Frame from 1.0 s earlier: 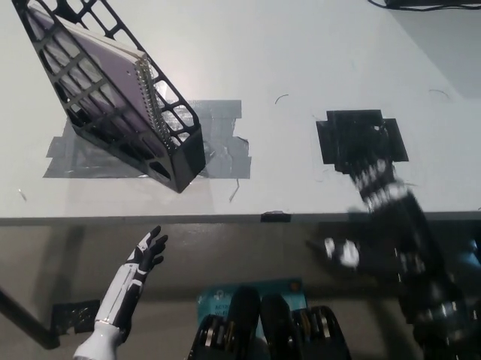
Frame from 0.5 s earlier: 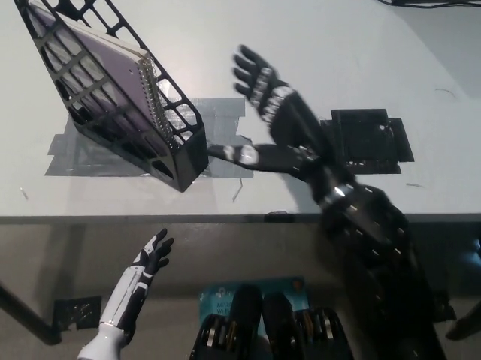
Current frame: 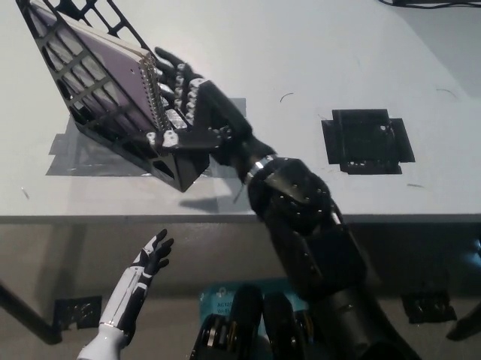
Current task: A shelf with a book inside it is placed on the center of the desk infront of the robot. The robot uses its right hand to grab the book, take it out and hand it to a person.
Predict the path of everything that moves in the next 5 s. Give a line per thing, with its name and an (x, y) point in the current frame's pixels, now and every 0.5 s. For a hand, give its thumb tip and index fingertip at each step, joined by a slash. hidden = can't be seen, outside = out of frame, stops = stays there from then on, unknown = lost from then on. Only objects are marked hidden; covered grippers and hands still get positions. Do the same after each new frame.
purple spiral notebook: (109, 85) (109, 85) (109, 85) (109, 85) (110, 84) (110, 84) (113, 86) (117, 86) (135, 70) (157, 44) (205, 6)
right robot hand: (134, 138)/(156, 49) (120, 147)/(143, 66) (112, 134)/(132, 54) (110, 126)/(128, 51) (112, 129)/(130, 55) (107, 125)/(128, 53) (106, 126)/(131, 61) (108, 123)/(135, 62) (126, 93)/(156, 49) (153, 51)/(190, 24) (232, 6)/(263, 3)

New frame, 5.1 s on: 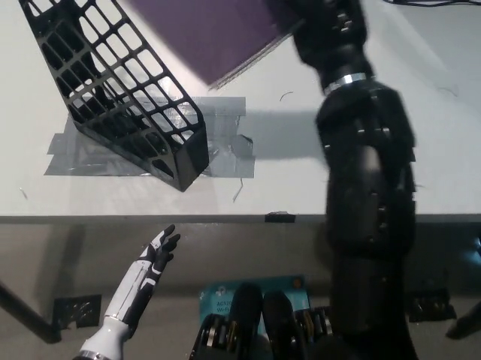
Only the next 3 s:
purple spiral notebook: (213, 0) (330, 0) (305, 77) (302, 73) (323, 24) hidden hidden
right robot hand: (244, 0)/(274, 0) (382, 0)/(394, 0) (326, 69)/(341, 60) (319, 91)/(329, 79) (338, 81)/(341, 72) (404, 76)/(423, 54) (420, 221)/(437, 130)

